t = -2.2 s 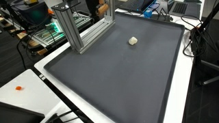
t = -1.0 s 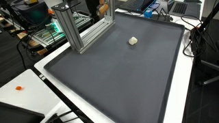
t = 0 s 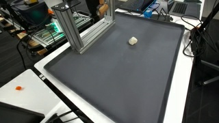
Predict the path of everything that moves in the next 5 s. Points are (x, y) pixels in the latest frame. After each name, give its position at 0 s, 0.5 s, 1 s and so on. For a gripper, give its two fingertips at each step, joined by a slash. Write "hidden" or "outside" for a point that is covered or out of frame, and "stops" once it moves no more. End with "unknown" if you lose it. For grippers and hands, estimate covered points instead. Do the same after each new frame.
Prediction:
wooden dough roller: (102, 6) (102, 6) (102, 5) (104, 1) (106, 0) (110, 1) (118, 3) (124, 6) (130, 13) (134, 23) (135, 29)
gripper: outside outside outside outside outside outside outside outside outside (132, 8)/(137, 4) (133, 15)/(138, 11)

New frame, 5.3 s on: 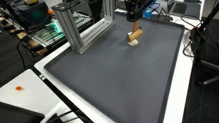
wooden dough roller: (135, 31) (134, 33) (133, 34) (133, 34) (134, 34) (137, 36) (140, 38) (142, 40) (139, 39) (137, 38) (136, 37)
white dough: (133, 42) (133, 43) (133, 43) (133, 43) (133, 43) (135, 44) stops
gripper: (133, 18)/(138, 14) (133, 21)/(138, 17) (133, 21)/(138, 18) (131, 22)/(137, 19) (133, 22)/(138, 19) (135, 23)/(140, 19) (138, 25)/(144, 21) (139, 27)/(145, 23) (137, 25)/(142, 22) (136, 25)/(141, 21) (135, 24)/(140, 21)

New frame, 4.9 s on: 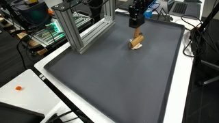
wooden dough roller: (137, 38) (135, 37) (131, 37) (131, 37) (131, 37) (133, 37) (136, 37) (140, 38) (141, 38) (136, 37) (131, 37)
gripper: (135, 24)/(140, 21) (134, 24)/(138, 20) (131, 24)/(136, 20) (132, 24)/(135, 20) (133, 23)/(135, 19) (136, 24)/(136, 19) (138, 24)/(138, 19) (141, 24)/(140, 20) (141, 25)/(140, 20) (137, 24)/(136, 19) (132, 24)/(131, 19)

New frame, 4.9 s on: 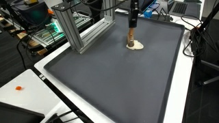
wooden dough roller: (131, 37) (129, 37) (132, 37) (136, 38) (140, 40) (140, 40) (138, 40) (136, 38) (134, 37) stops
gripper: (133, 24)/(132, 19) (131, 24)/(131, 20) (133, 25)/(135, 20) (135, 25)/(139, 21) (138, 27)/(144, 23) (136, 27)/(143, 24) (135, 27)/(142, 23) (133, 25)/(139, 22) (133, 24)/(138, 21) (133, 25)/(137, 21) (134, 25)/(136, 21)

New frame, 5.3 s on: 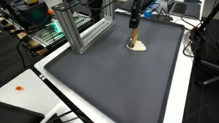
wooden dough roller: (133, 38) (134, 37) (136, 36) (137, 36) (138, 36) (139, 36) (139, 36) (136, 36) (134, 37) (136, 37) (137, 37)
gripper: (134, 25)/(136, 21) (136, 23)/(136, 19) (138, 21)/(138, 17) (138, 22)/(138, 17) (139, 22)/(139, 17) (141, 22)/(140, 18) (140, 22)/(140, 18) (137, 23)/(136, 18) (135, 23)/(135, 19) (137, 24)/(138, 20) (139, 24)/(141, 20)

